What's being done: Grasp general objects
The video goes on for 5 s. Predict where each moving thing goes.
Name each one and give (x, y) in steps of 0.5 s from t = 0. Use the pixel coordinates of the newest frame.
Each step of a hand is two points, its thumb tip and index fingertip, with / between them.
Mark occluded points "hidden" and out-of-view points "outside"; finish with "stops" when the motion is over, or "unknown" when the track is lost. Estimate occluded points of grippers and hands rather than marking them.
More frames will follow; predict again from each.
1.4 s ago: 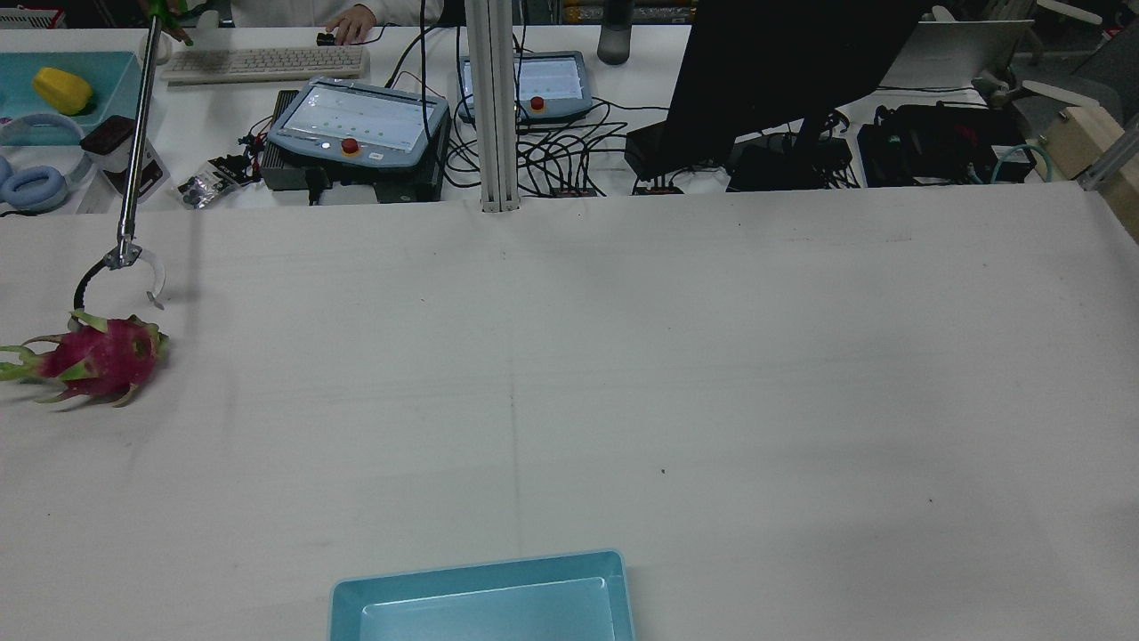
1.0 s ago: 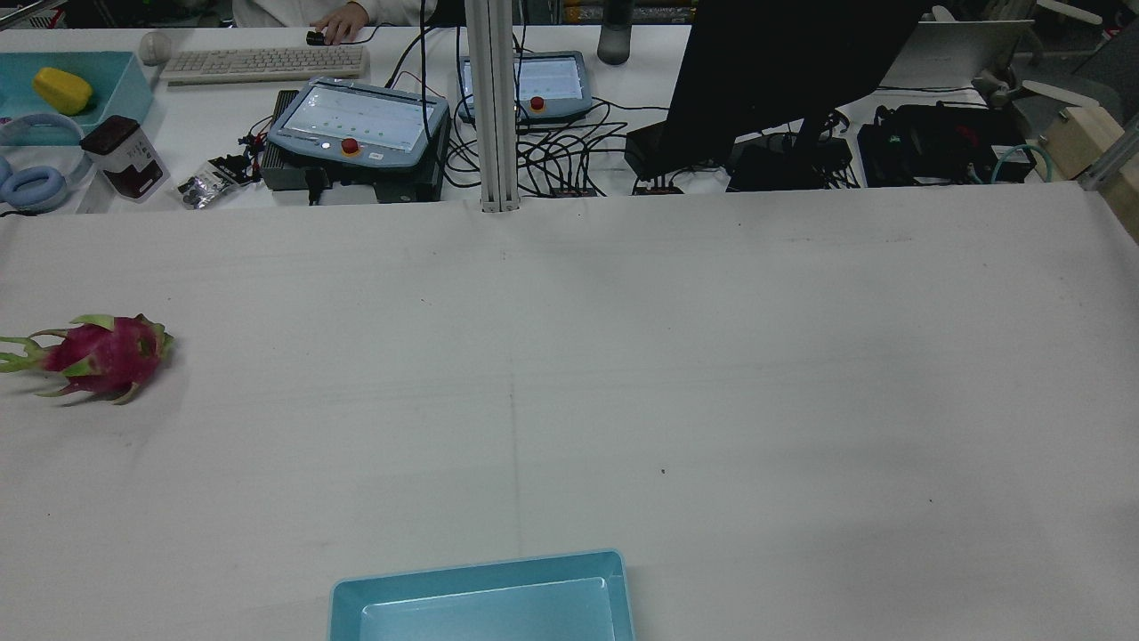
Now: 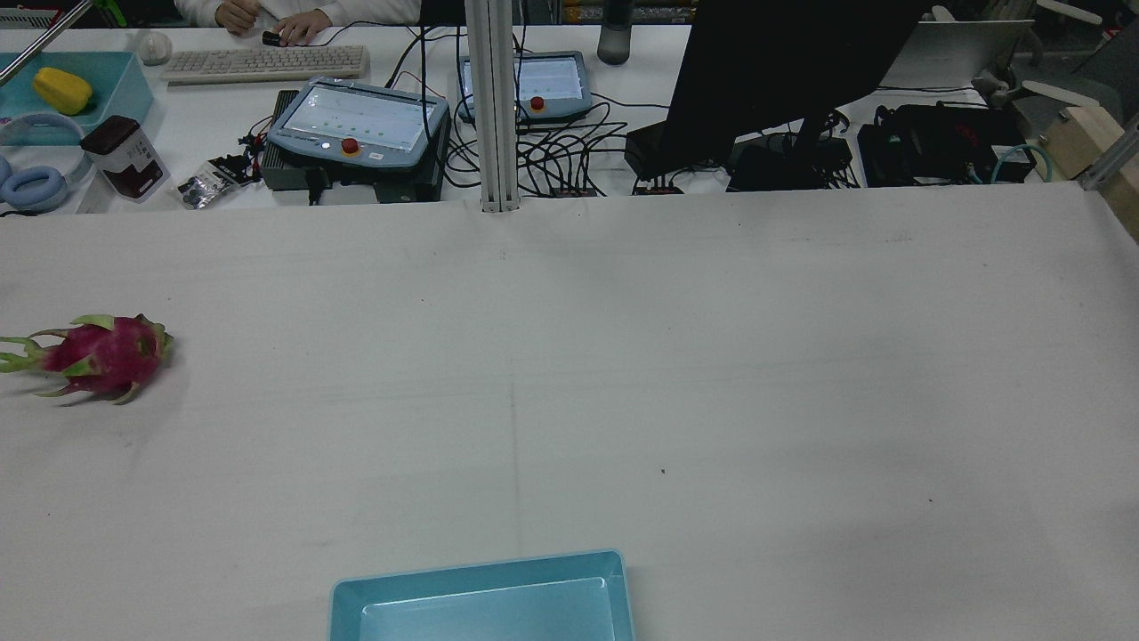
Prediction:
five-fingered robot hand: outside outside outside outside (27, 395)/(71, 217) (64, 402)/(104, 228) (119, 436)/(133, 277) (120, 442)/(123, 284) (127, 418)/(123, 278) (129, 407)/(119, 277) (126, 403)/(114, 279)

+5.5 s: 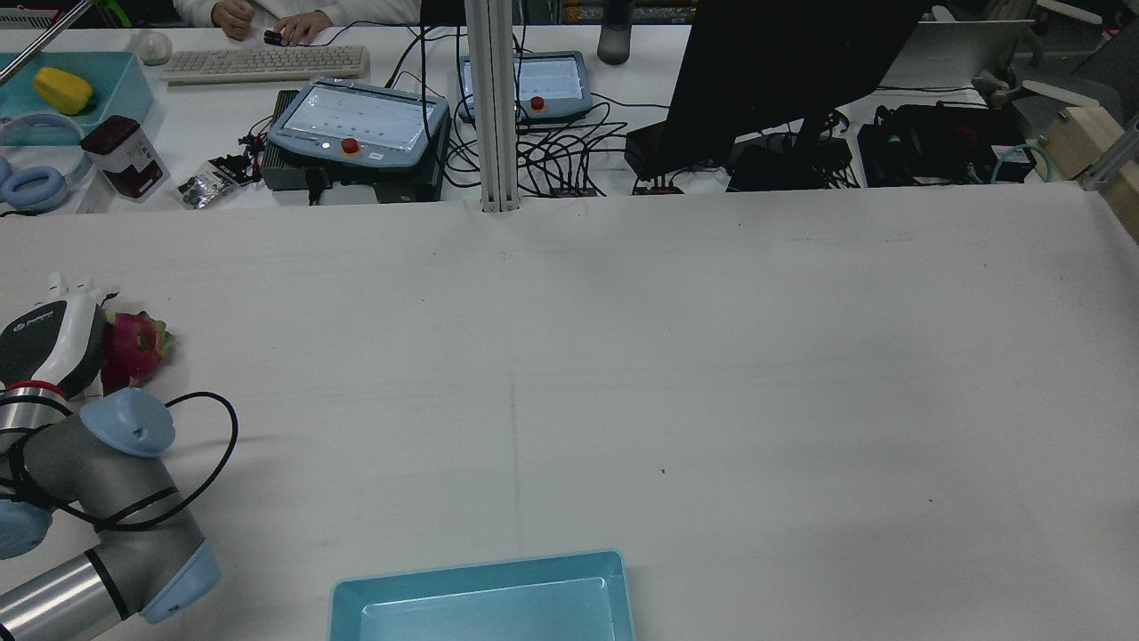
pink dragon fruit: (110, 353) (110, 350) (103, 341) (105, 325) (152, 328) (188, 316) (210, 293) (235, 268) (275, 258) (352, 304) (451, 390)
five-fingered robot hand: (96, 410)/(117, 296) (97, 408)/(115, 308) (115, 403)/(102, 300) (141, 397)/(96, 287) (200, 398)/(138, 286) (231, 379)/(176, 270) (243, 350)/(202, 244) (253, 324)/(236, 217) (267, 321)/(293, 204) (320, 377)/(382, 254) (395, 474)/(493, 344)

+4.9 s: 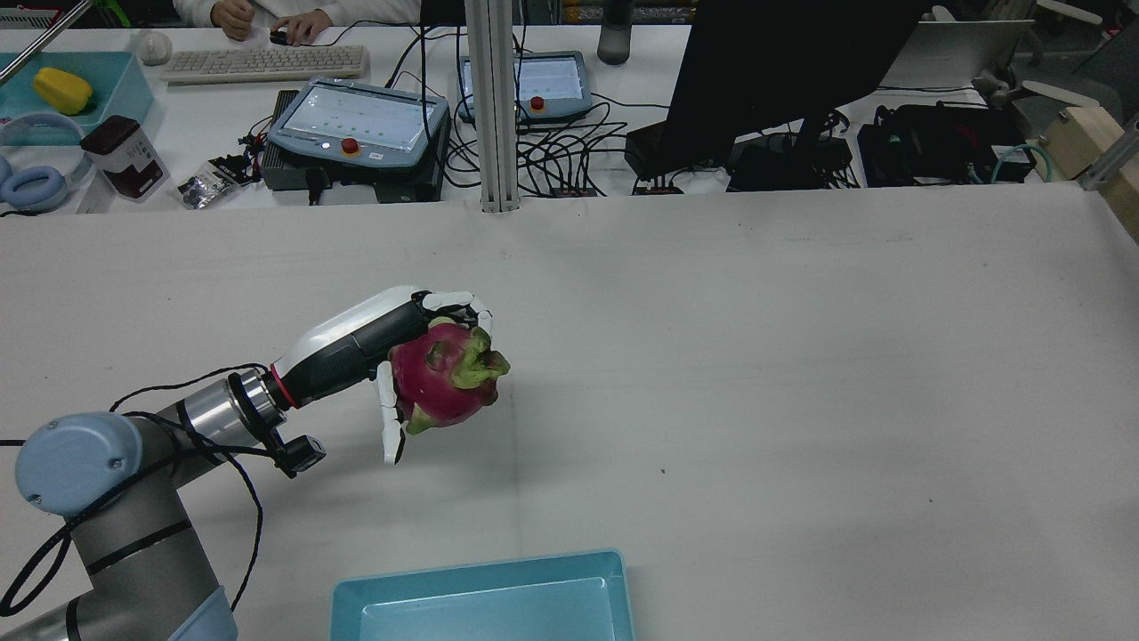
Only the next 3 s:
pink dragon fruit: (445, 374) (476, 461) (507, 548) (526, 607) (534, 634) (537, 637) hidden
five-fingered robot hand: (392, 459)/(486, 328) (411, 535)/(524, 417) (430, 610)/(562, 506) (449, 639)/(589, 590) (459, 639)/(605, 637) (449, 639)/(609, 624) (438, 639)/(610, 609)

